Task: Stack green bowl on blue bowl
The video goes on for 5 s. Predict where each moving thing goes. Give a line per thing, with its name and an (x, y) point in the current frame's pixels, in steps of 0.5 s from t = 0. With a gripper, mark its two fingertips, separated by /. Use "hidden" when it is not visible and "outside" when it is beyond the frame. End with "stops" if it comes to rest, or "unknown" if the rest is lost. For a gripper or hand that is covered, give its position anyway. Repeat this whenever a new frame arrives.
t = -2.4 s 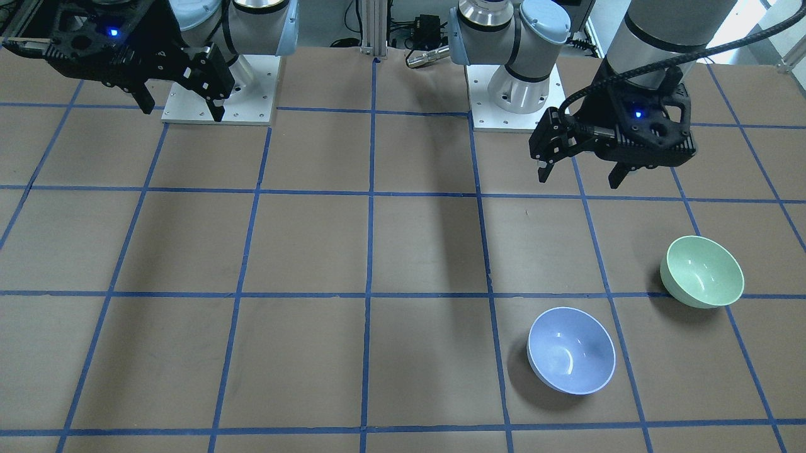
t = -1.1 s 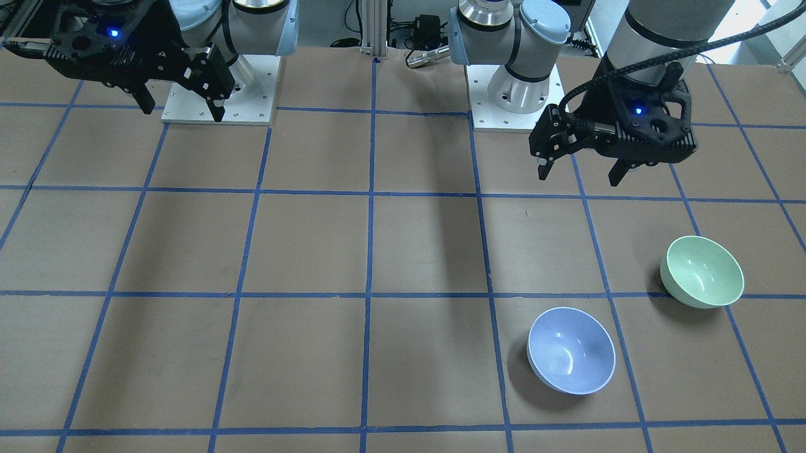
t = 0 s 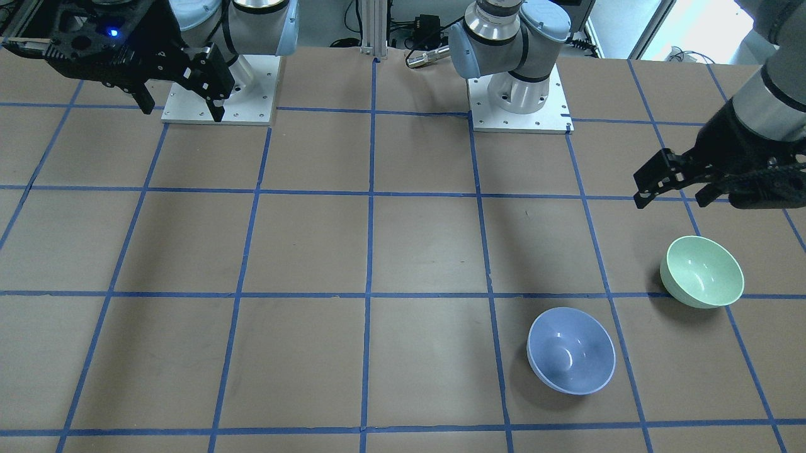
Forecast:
green bowl: (701, 272) (701, 272) (701, 272) (701, 272) (701, 272) (701, 272) (701, 272) (700, 271) (697, 268) (694, 264) (670, 281)
robot's left gripper: (695, 203)/(638, 205) (735, 221)/(684, 220) (754, 243)/(709, 236) (761, 263)/(718, 255) (754, 273)/(715, 267) (738, 281)/(703, 275) (727, 282)/(703, 277) (715, 281)/(711, 280) (713, 278)/(710, 277) (710, 275)/(708, 274) (692, 286)/(689, 285)

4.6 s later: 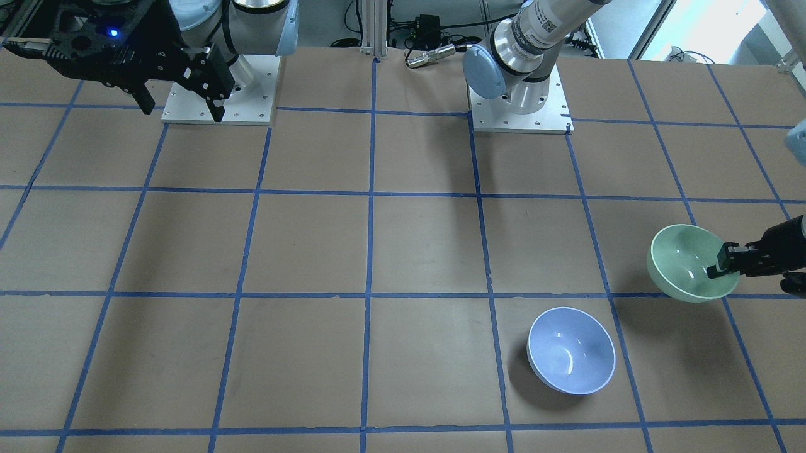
green bowl: (694, 263) (666, 284) (638, 305) (621, 317) (608, 327) (594, 337) (587, 345) (582, 347) stops
robot's left gripper: (709, 276)/(706, 275) (689, 289)/(686, 288) (652, 318)/(649, 318) (629, 340)/(626, 340) (620, 339)/(617, 339) (615, 339)/(612, 339) (615, 343)/(612, 344) (628, 343)/(609, 343) (649, 332)/(601, 332) (642, 286)/(584, 281) (641, 207)/(578, 200)

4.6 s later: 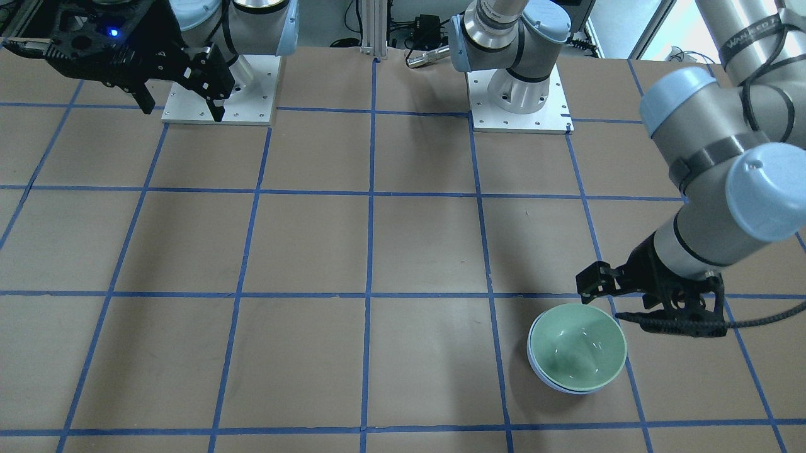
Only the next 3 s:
robot's left gripper: (643, 277)/(584, 271) (637, 200)/(574, 192) (580, 173)/(517, 165) (559, 155)/(496, 142) (586, 170)/(522, 153) (592, 184)/(528, 174) (590, 185)/(527, 176)

